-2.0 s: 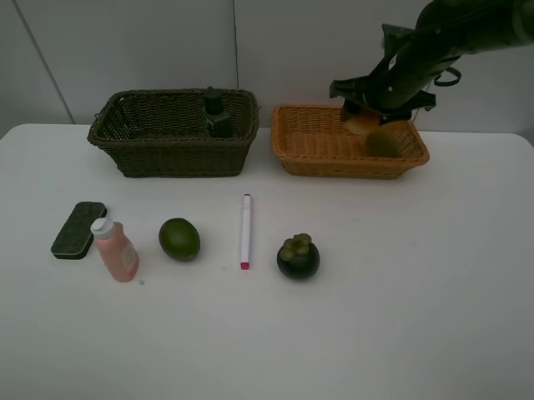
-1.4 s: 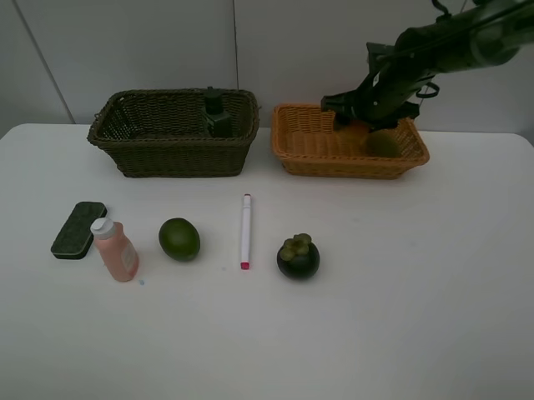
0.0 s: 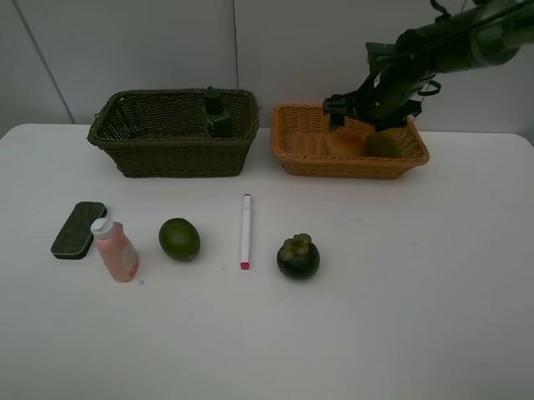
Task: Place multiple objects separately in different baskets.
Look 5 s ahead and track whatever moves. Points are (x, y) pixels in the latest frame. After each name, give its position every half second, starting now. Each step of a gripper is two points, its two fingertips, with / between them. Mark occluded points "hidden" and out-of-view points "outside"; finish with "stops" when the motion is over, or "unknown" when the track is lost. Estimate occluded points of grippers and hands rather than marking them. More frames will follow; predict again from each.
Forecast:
right gripper: (330, 129)/(377, 132) (330, 115)/(379, 117) (306, 143)/(360, 140) (285, 179)/(344, 170) (285, 219)/(343, 206) (283, 251)/(340, 235) (275, 268)/(332, 252) (275, 268)/(332, 252) (282, 267)/(322, 256) stops

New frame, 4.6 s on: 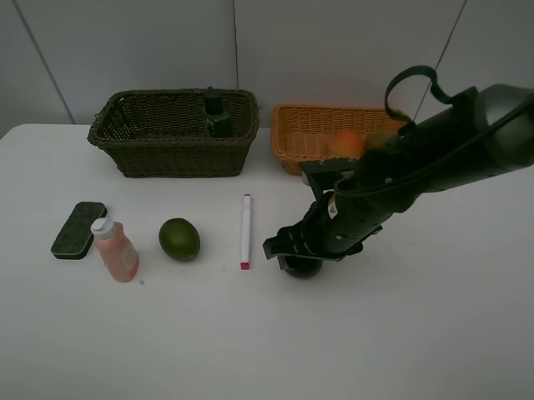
dark mangosteen: (301, 257) (302, 252) (300, 231) (294, 164) (303, 121) (311, 123) (318, 126) (320, 126) (320, 126) (316, 140) (318, 134)
right gripper: (282, 267)/(322, 256) (282, 262)/(323, 252) (280, 242)/(322, 231) (273, 172)/(317, 164) (284, 126)/(323, 121) (293, 128)/(329, 124) (302, 130)/(334, 126) (304, 131)/(336, 126) (304, 130)/(336, 126) (299, 130)/(345, 126) (292, 127)/(339, 122)

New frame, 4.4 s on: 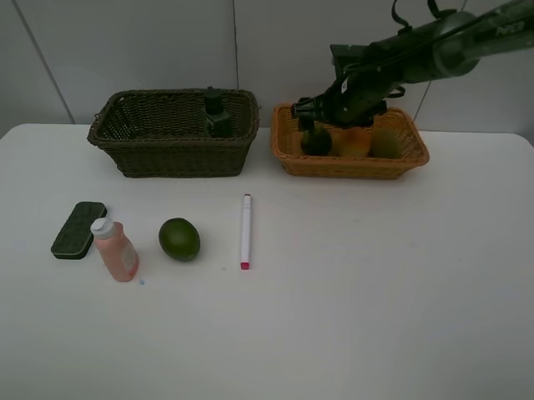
dark mangosteen: (316, 141) (318, 135) (320, 128) hidden hidden hidden (320, 128) stops
right gripper: (300, 131)/(345, 127) (293, 127)/(340, 123) (285, 124)/(334, 119) (254, 148)/(310, 140) (226, 185)/(288, 173) (204, 212)/(266, 197) (204, 228)/(260, 213) (215, 239)/(267, 223) (227, 243)/(278, 229) (225, 244)/(276, 231) (231, 243)/(267, 234)

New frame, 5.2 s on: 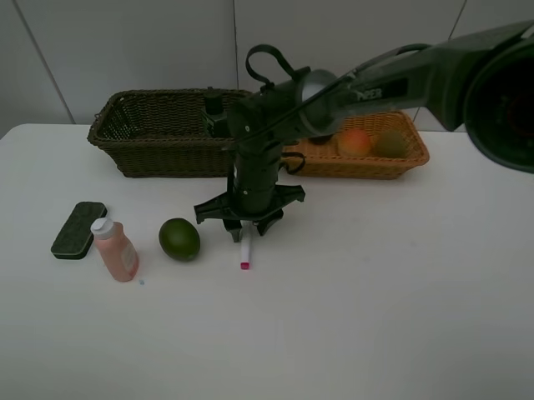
white marker with pink ends: (246, 232) (247, 232) (248, 232) (250, 225) (243, 182) (216, 122) (180, 80) (161, 75) (176, 77) (189, 70) (191, 82)
right gripper: (236, 242)/(261, 235) (239, 242)/(259, 236) (242, 242)/(256, 237) (246, 235)/(259, 231) (238, 195)/(253, 190) (213, 133)/(227, 129) (176, 92)/(191, 90) (157, 88)/(172, 86) (172, 92)/(187, 90) (186, 87)/(199, 84) (187, 99)/(200, 96)

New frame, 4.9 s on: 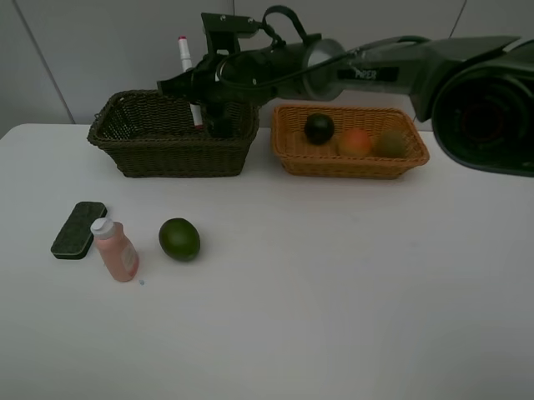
right gripper: (187, 99)/(200, 97) (186, 98)/(200, 95) (179, 99)/(209, 95) (172, 100)/(219, 95) (171, 90)/(226, 85) (181, 74)/(241, 66) (242, 78)/(312, 66) (353, 121)/(426, 126) (461, 178)/(523, 201) outside outside

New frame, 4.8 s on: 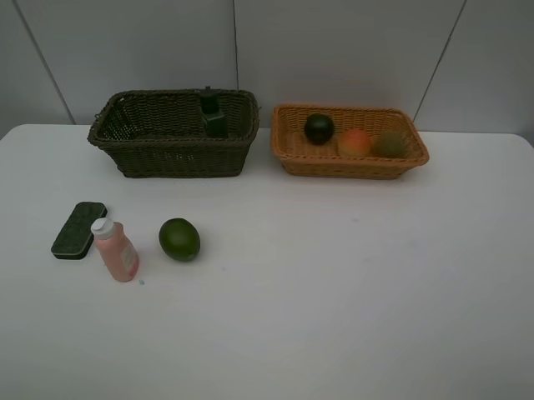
left gripper: outside outside outside outside outside outside outside outside outside (28, 167)/(0, 173) (69, 193)/(12, 199)

